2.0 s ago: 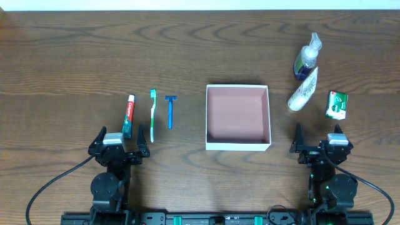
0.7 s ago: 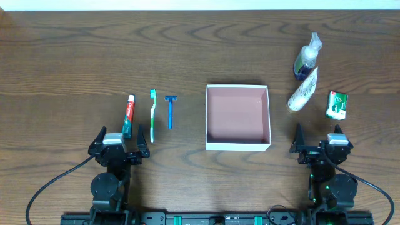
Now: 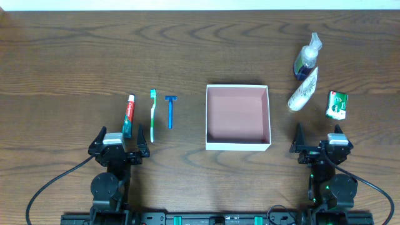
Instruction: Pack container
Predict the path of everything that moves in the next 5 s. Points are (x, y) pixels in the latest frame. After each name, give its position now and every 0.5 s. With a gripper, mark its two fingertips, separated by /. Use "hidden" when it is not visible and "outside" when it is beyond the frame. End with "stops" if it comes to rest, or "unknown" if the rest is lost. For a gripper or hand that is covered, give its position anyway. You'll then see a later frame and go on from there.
robot's left gripper: (105, 128)/(139, 126) (112, 125)/(145, 127) (112, 114)/(148, 119) (124, 94)/(158, 95) (129, 100)/(160, 99) (134, 112)/(163, 110) (138, 111)/(165, 110) (138, 110)/(165, 109) (138, 109)/(165, 108) (136, 110)/(163, 109) (137, 113)/(164, 112)

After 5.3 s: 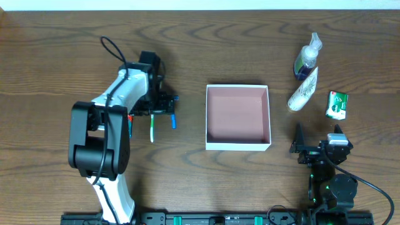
green and white toothbrush: (152, 116) (152, 116) (152, 116) (152, 116) (151, 111) (179, 88) (205, 105) (221, 116) (218, 114) (213, 110) (212, 111)
robot's left gripper: (143, 111)/(170, 111) (140, 111)/(166, 110) (144, 111)/(162, 110) (152, 113)/(155, 113) (151, 108)/(151, 108) (181, 85)/(182, 85) (220, 108)/(221, 108) (222, 115)/(223, 115) (219, 109)/(220, 109) (214, 105)/(215, 105) (215, 104)/(215, 104)

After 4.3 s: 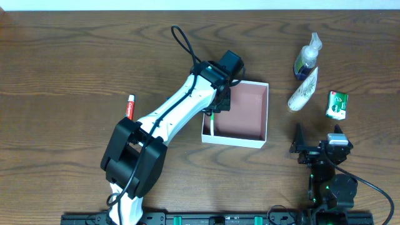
robot's left gripper: (214, 106)/(214, 106) (215, 104)/(216, 104) (211, 112)/(211, 112) (212, 109)/(214, 109) (210, 110)/(215, 110) (208, 110)/(216, 111) (207, 110)/(217, 111) (205, 111)/(217, 112) (206, 108)/(219, 110) (215, 109)/(216, 109) (213, 107)/(214, 107)

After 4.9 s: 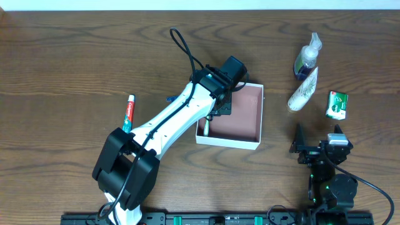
robot's left gripper: (213, 107)/(214, 107) (212, 109)/(213, 109) (211, 111)/(212, 111) (211, 107)/(212, 107) (206, 88)/(210, 88) (125, 86)/(151, 85) (113, 103)/(137, 101) (117, 108)/(139, 107) (118, 110)/(139, 111) (120, 112)/(141, 113) (122, 111)/(143, 111)

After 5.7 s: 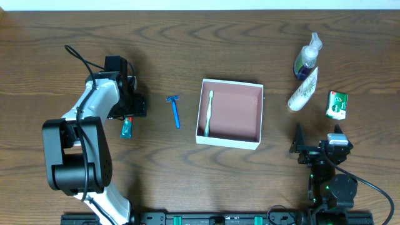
Colgate toothpaste tube: (129, 116) (130, 116) (131, 115) (139, 114) (168, 108) (198, 102) (208, 104) (212, 108) (213, 111) (222, 117) (229, 121)
robot's left gripper: (122, 111)/(143, 111) (123, 114)/(143, 113) (125, 117)/(144, 115) (133, 115)/(136, 115) (138, 103)/(140, 103) (197, 97)/(199, 98) (212, 104)/(214, 105) (212, 108)/(214, 109) (211, 111)/(215, 111) (208, 109)/(213, 111) (208, 101)/(219, 104)

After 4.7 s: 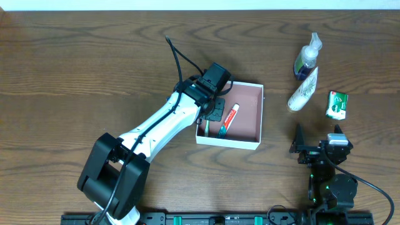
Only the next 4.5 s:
blue razor: (175, 111) (175, 111) (175, 111) (175, 111) (175, 111) (175, 111) (175, 111) (174, 100) (173, 89) (173, 77)
robot's left gripper: (209, 108)/(214, 110) (200, 85)/(218, 90) (153, 89)/(173, 87) (159, 109)/(178, 107) (164, 111)/(181, 110) (165, 113)/(182, 112) (166, 113)/(180, 111) (169, 114)/(180, 112) (174, 113)/(175, 113) (173, 80)/(175, 79)

